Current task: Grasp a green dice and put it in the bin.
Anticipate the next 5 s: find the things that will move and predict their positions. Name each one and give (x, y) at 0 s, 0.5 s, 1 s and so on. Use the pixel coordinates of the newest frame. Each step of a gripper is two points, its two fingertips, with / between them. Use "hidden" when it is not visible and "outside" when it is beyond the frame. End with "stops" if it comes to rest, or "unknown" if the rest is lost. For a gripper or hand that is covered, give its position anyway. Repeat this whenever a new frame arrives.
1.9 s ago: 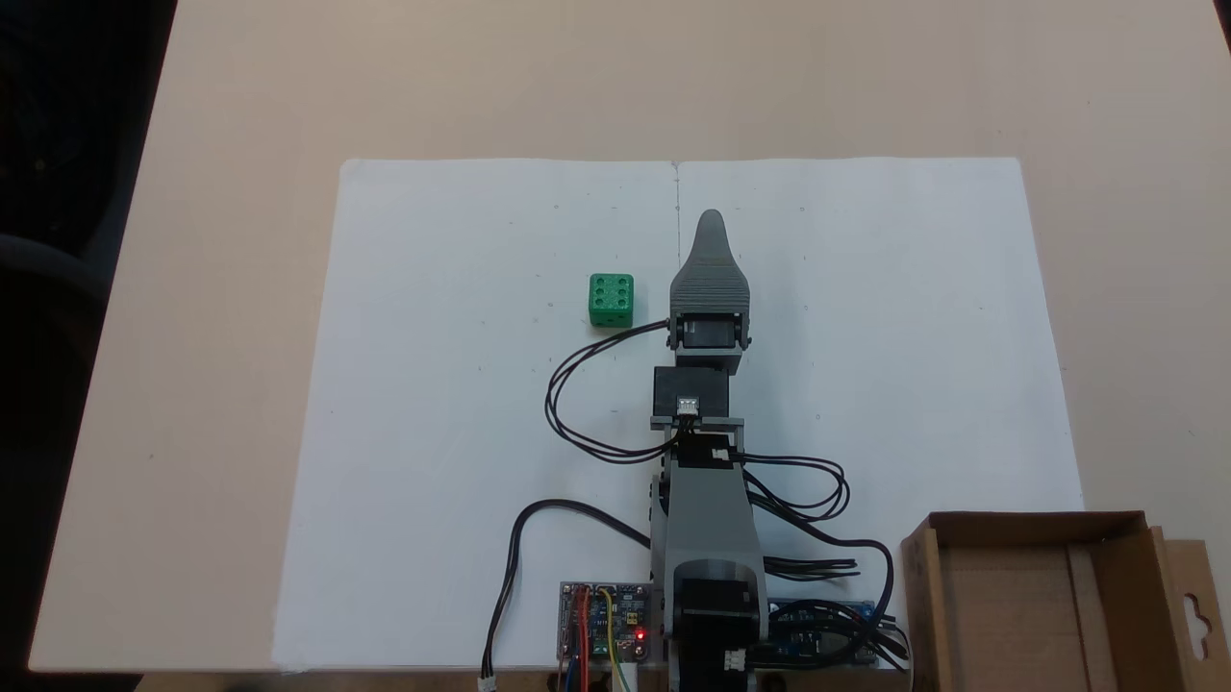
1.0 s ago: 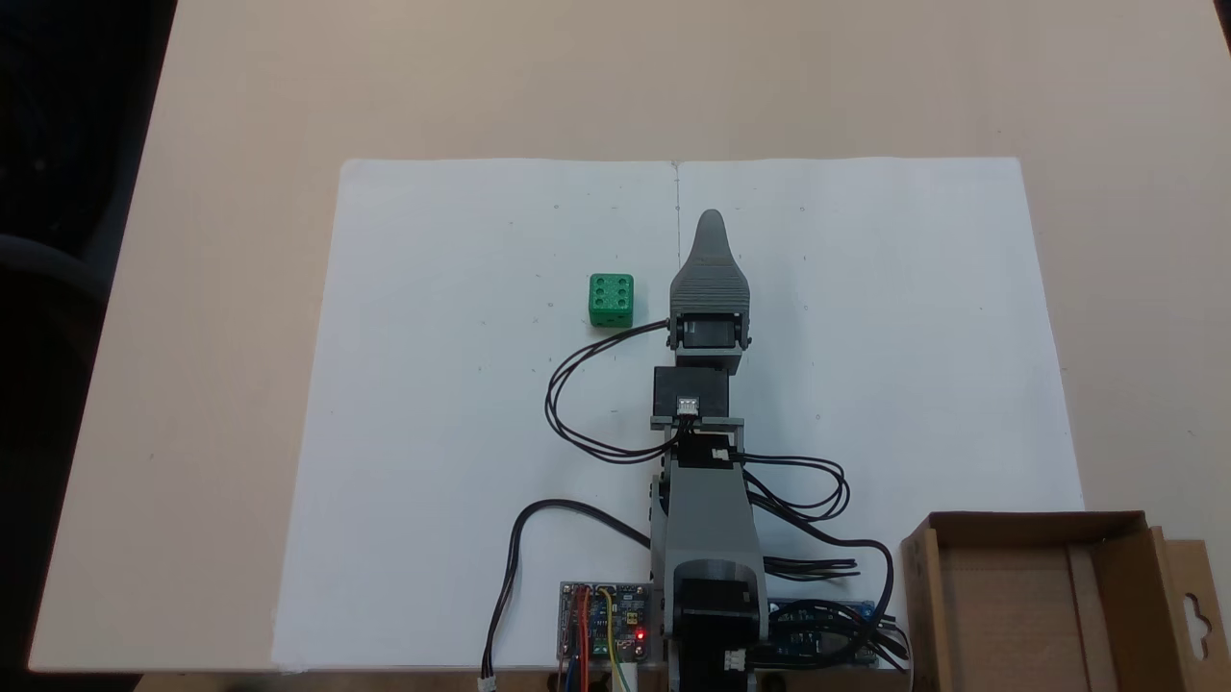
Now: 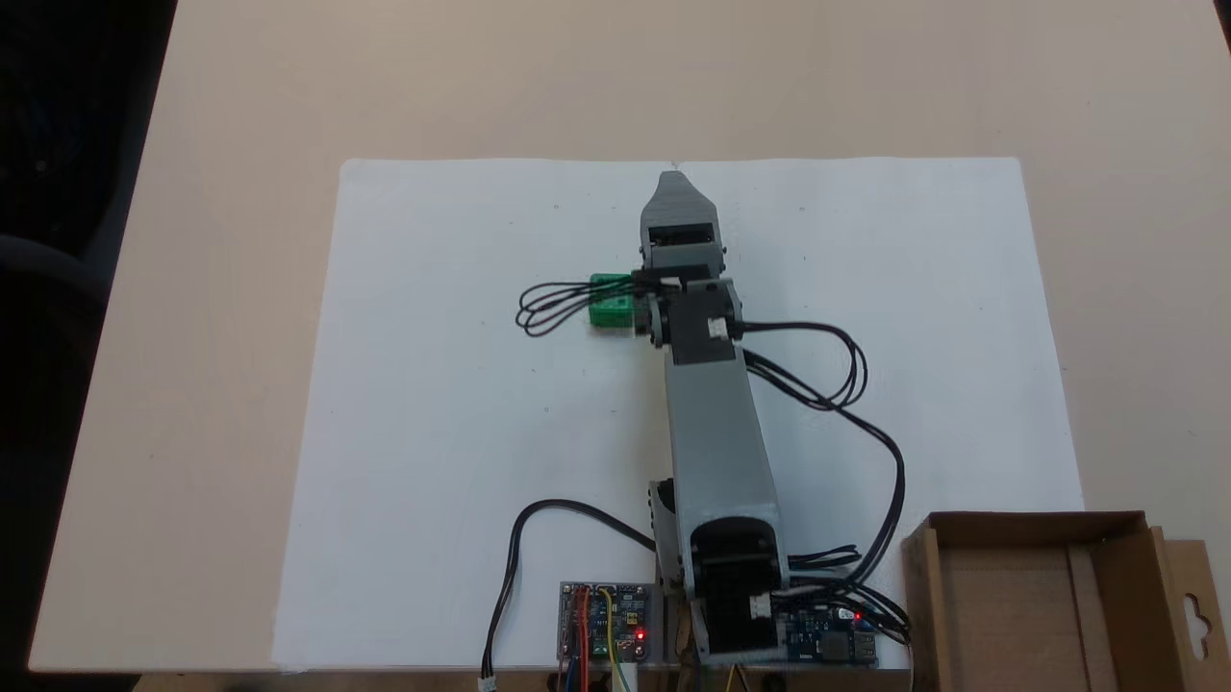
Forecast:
gripper: (672, 168)/(670, 233) (673, 231)/(663, 294) (647, 246)/(635, 304) (638, 256)/(627, 314) (628, 251)/(615, 308) (626, 254)/(613, 309) (621, 259)/(609, 313) (619, 259)/(607, 311) (623, 259)/(611, 309) (625, 271)/(615, 306) (634, 271)/(625, 299)

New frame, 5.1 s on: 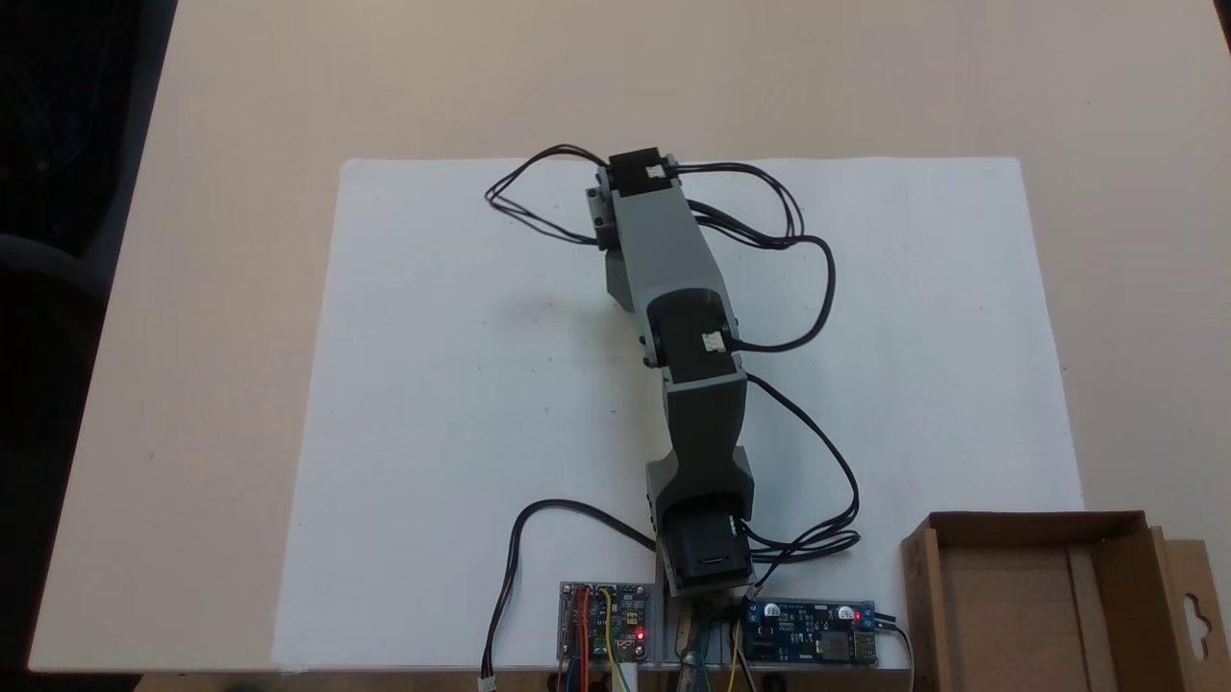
gripper: (653, 257)/(642, 284) (905, 197)/(875, 220) (1089, 314)/(1048, 331) (1169, 556)/(1120, 557) (1153, 635)/(1091, 634) (1227, 575)/(1132, 581) (1079, 142)/(1009, 202) (812, 4)/(784, 86) (760, 129)/(740, 195) (733, 220)/(718, 274) (702, 243)/(697, 287)

